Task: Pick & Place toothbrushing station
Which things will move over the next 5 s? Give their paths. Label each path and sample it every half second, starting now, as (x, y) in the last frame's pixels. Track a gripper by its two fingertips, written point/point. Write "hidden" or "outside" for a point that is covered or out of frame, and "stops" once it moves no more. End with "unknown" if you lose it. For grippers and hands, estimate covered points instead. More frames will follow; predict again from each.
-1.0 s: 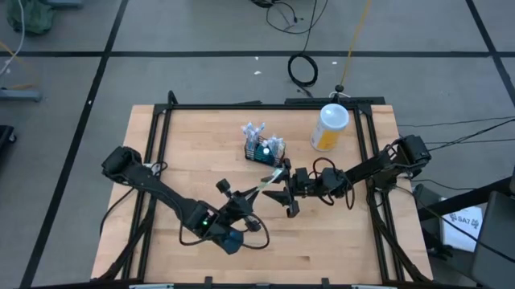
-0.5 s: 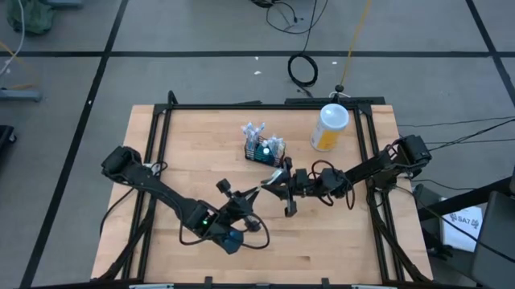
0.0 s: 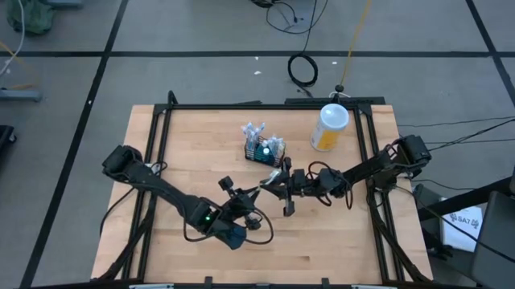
wrapped toothbrush: (268, 181) (266, 177) (285, 172) (276, 158) (278, 150) stops
robot's left gripper: (259, 186)/(260, 189) (256, 189)/(260, 198) (242, 190)/(244, 196) (223, 180)/(224, 184) (223, 183)/(224, 187) stops
robot's right gripper: (261, 185)/(261, 183) (262, 178)/(262, 176) (281, 170)/(282, 169) (273, 156)/(274, 155) (276, 151)/(277, 150) (274, 150)/(275, 149) (276, 149)/(278, 147) (274, 153)/(279, 148) (276, 156)/(280, 151) (279, 150)/(280, 149) (280, 152)/(280, 152)

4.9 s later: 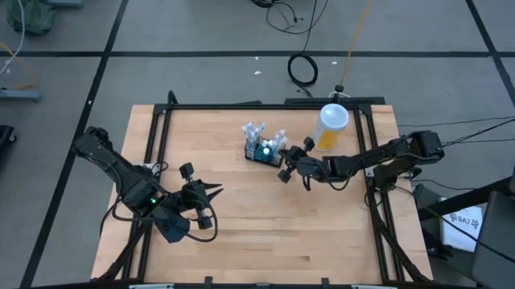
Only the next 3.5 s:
robot's left gripper: (223, 185)/(224, 188) (222, 189)/(223, 192) (204, 176)/(205, 179) (187, 180)/(187, 184) (197, 205)/(196, 208) (201, 214)/(200, 217) (201, 205)/(200, 208) (209, 181)/(208, 184)
robot's right gripper: (280, 151)/(280, 151) (279, 158)/(281, 155) (283, 164)/(286, 158) (304, 177)/(306, 171) (317, 182)/(317, 176) (323, 187)/(323, 181) stops

